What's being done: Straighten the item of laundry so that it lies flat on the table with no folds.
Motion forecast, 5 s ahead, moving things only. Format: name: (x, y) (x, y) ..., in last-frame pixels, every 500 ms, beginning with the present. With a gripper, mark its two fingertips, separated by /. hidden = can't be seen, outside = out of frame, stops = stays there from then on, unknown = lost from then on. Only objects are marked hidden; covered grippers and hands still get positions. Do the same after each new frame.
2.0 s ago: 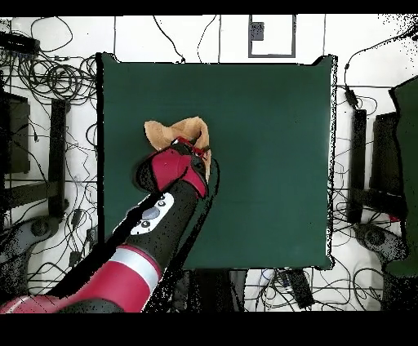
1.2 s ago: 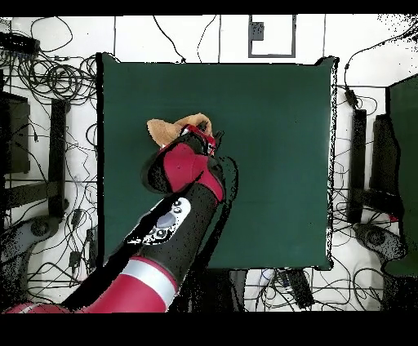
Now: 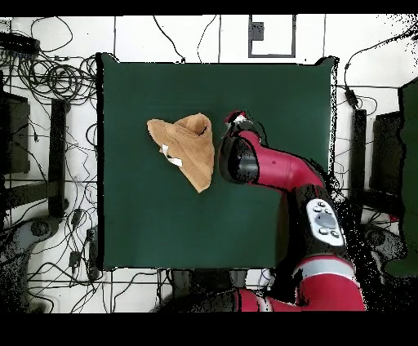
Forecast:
tan towel: (187, 146) (187, 146) (187, 146) (170, 156) (148, 168) (136, 175) (136, 178) stops
gripper: (248, 115)/(248, 115) (237, 116)/(242, 127) (208, 116)/(211, 127) (180, 124)/(180, 135) (145, 139)/(146, 151) (122, 148)/(127, 159) (112, 168)/(123, 175) (117, 171)/(129, 177) (153, 160)/(165, 166) (173, 147)/(184, 154) (199, 126)/(205, 137)

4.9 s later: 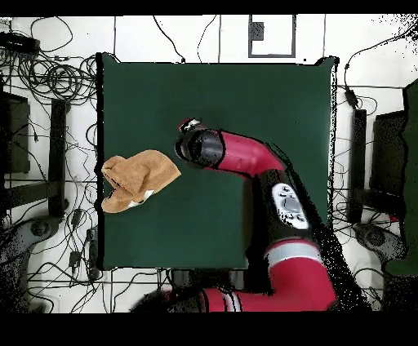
tan towel: (137, 179) (137, 179) (137, 179) (134, 180) (128, 184) stops
gripper: (193, 127)/(200, 138) (203, 135)/(207, 146) (179, 136)/(182, 147) (143, 142)/(146, 153) (125, 145)/(128, 156) (132, 159)/(140, 168) (138, 157)/(150, 161) (181, 137)/(193, 142) (208, 126)/(214, 137) (203, 137)/(204, 149) (153, 152)/(155, 165)

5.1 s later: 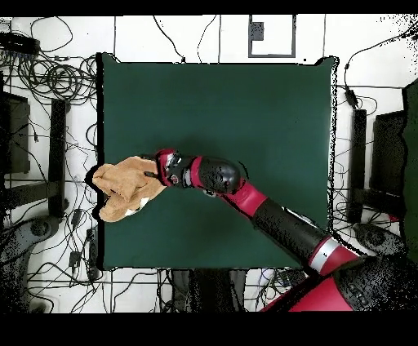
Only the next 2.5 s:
gripper: (143, 158)/(146, 171) (158, 190)/(166, 199) (195, 201)/(206, 207) (231, 192)/(239, 202) (261, 210)/(262, 223) (256, 225)/(257, 237)

